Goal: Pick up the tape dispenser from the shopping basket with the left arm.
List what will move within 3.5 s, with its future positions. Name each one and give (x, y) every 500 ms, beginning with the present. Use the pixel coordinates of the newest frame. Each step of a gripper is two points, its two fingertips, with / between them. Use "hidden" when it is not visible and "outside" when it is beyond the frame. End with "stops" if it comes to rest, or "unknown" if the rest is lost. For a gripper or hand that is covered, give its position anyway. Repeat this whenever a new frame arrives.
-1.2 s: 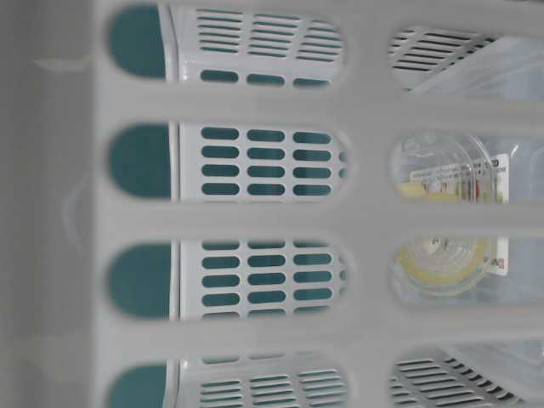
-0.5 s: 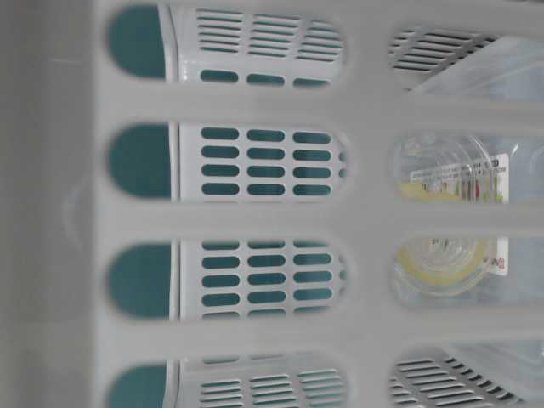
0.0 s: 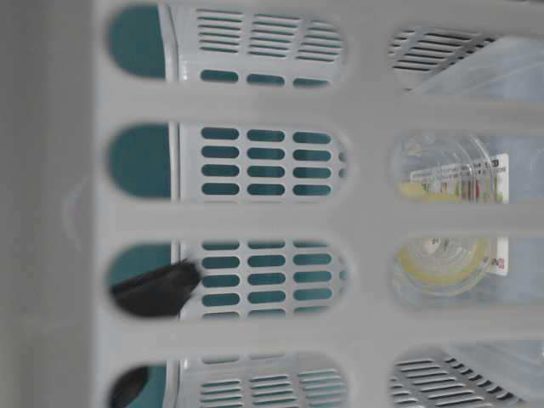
clear tape dispenser with yellow tape: (442, 214) (423, 216) (405, 217) (100, 177) hidden hidden hidden hidden
black robot gripper: (197, 270)/(146, 372) (301, 259)/(253, 344) (404, 249)/(359, 316) (119, 211)/(78, 238) outside outside outside outside

